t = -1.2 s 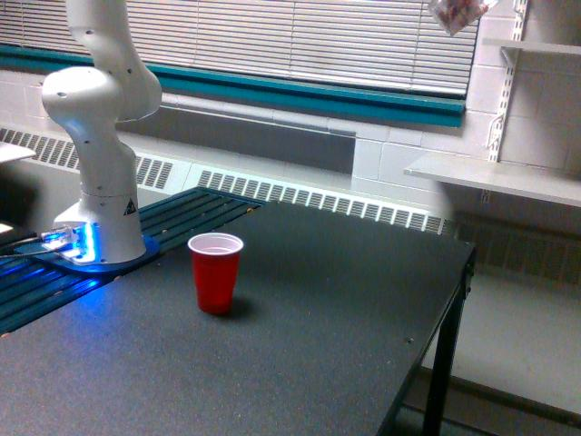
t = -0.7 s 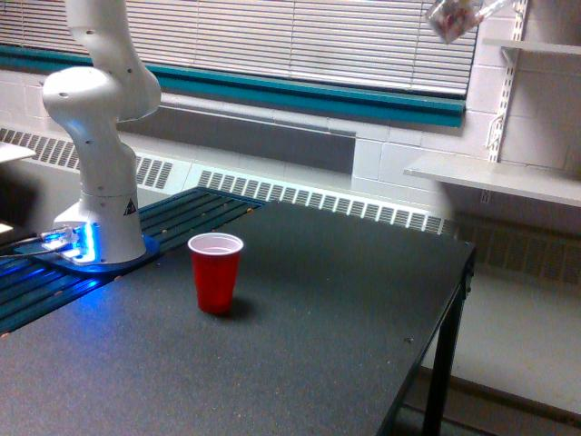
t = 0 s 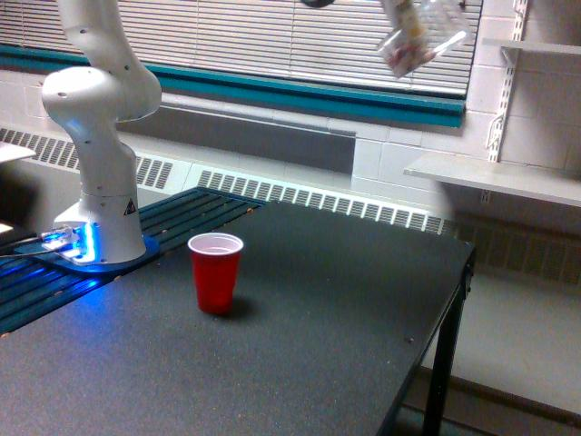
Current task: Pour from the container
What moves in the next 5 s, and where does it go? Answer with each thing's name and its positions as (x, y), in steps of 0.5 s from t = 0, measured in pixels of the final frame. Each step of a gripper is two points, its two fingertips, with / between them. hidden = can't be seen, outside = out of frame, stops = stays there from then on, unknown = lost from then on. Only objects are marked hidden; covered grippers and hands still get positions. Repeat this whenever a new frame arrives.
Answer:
clear plastic container: (423, 38) (372, 74) (320, 109) (289, 126) (257, 143) (231, 151) (215, 144) (207, 145) (197, 148) (189, 151) (183, 154)
small reddish pieces: (409, 58) (358, 92) (307, 126) (274, 141) (242, 156) (215, 162) (198, 154) (191, 154) (182, 157) (173, 160) (169, 163)
gripper: (426, 36)/(426, 37) (373, 72)/(373, 74) (327, 109)/(328, 110) (287, 135)/(288, 136) (254, 153)/(256, 153) (233, 156)/(235, 157) (216, 147)/(218, 147) (207, 147)/(210, 148) (199, 151)/(201, 152) (189, 153)/(191, 153) (179, 155)/(181, 155)

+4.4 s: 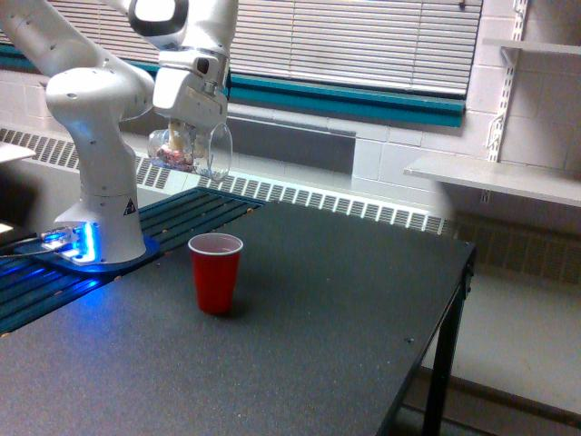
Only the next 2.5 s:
clear plastic container: (190, 150) (184, 153) (179, 157) (175, 160) stops
small reddish pieces: (174, 159) (170, 162) (166, 165) (172, 170) (192, 187) (222, 229)
gripper: (191, 153)/(193, 153) (181, 154)/(183, 155) (177, 159)/(179, 159) (175, 161)/(176, 162) stops

